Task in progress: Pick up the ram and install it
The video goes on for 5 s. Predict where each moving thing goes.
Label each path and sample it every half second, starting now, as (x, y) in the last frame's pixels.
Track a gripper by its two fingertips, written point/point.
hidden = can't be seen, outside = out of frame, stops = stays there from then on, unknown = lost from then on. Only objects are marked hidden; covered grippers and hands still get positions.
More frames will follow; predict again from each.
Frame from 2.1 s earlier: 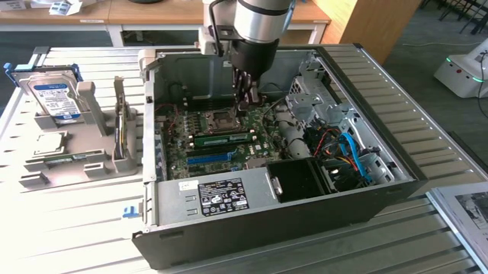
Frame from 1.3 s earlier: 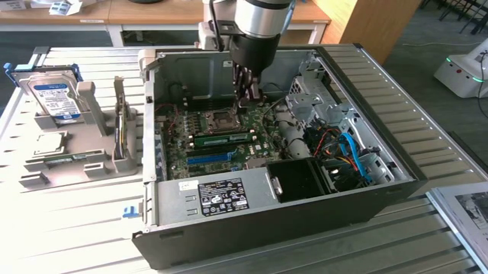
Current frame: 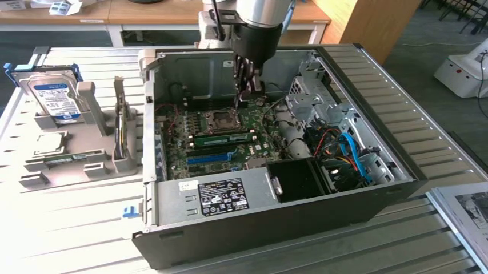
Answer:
robot gripper: (236, 108)/(236, 105) (236, 106)/(237, 103) (236, 106)/(237, 102) (236, 105)/(237, 102) (236, 105)/(237, 102) (236, 105)/(237, 102) (236, 105)/(237, 102) (237, 105)/(238, 102) (239, 105)/(240, 102) (246, 105)/(246, 102) (251, 104)/(252, 101)

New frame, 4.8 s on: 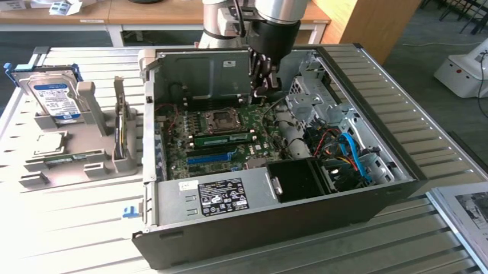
robot gripper: (250, 104)/(251, 101) (252, 104)/(253, 101) (252, 104)/(253, 101) (252, 105)/(253, 102) (252, 107)/(253, 104) (252, 109)/(253, 106) (252, 110)/(252, 107) (251, 113)/(252, 110) stops

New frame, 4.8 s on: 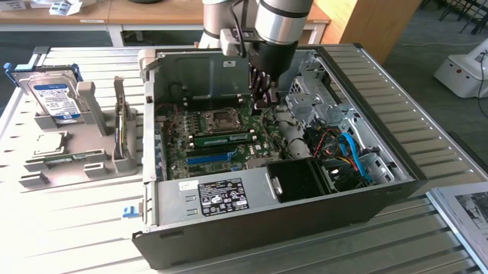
robot gripper: (250, 116)/(251, 113) (250, 117)/(251, 114) (250, 118)/(251, 115) (250, 119)/(250, 116) (249, 120)/(250, 117) (249, 121)/(250, 118) (249, 122)/(250, 119) (249, 124)/(250, 121) stops

